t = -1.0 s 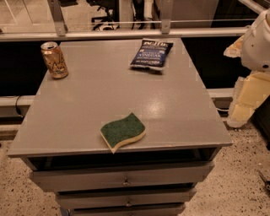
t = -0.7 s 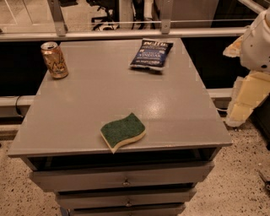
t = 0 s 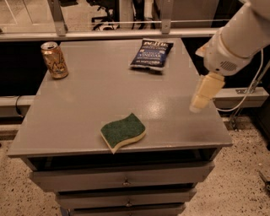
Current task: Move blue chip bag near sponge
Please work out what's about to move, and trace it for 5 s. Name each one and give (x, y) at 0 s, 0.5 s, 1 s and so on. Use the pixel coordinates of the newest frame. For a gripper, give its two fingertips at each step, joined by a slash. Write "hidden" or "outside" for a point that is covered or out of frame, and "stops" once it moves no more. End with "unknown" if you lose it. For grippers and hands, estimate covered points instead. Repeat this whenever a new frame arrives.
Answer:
blue chip bag: (152, 54) (152, 54) (152, 54) (152, 54) (152, 54) (152, 54) (152, 54) (150, 53) (150, 52) stops
robot gripper with cream fingers: (193, 111)/(196, 53) (176, 100)/(183, 48) (170, 94)/(178, 46) (160, 87)/(174, 43) (151, 76)/(170, 41) (146, 72)/(167, 43) (144, 69)/(164, 45) (147, 63)/(155, 54) (150, 56)/(154, 52) (154, 52)/(158, 47) (158, 54)/(162, 47)

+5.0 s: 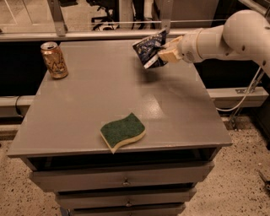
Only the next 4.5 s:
blue chip bag: (151, 50) (149, 51) (147, 59) (146, 70) (144, 81) (147, 93) (149, 102) (149, 104) (148, 105) (151, 108)
robot gripper with cream fingers: (158, 54)/(162, 47) (156, 54)/(160, 47) (157, 61)/(160, 53) (159, 71)/(162, 63) (161, 81)/(164, 72) (167, 91)/(169, 82) (170, 101)/(171, 91) (171, 104)/(171, 93) (171, 108)/(170, 95) (180, 119)/(170, 77)

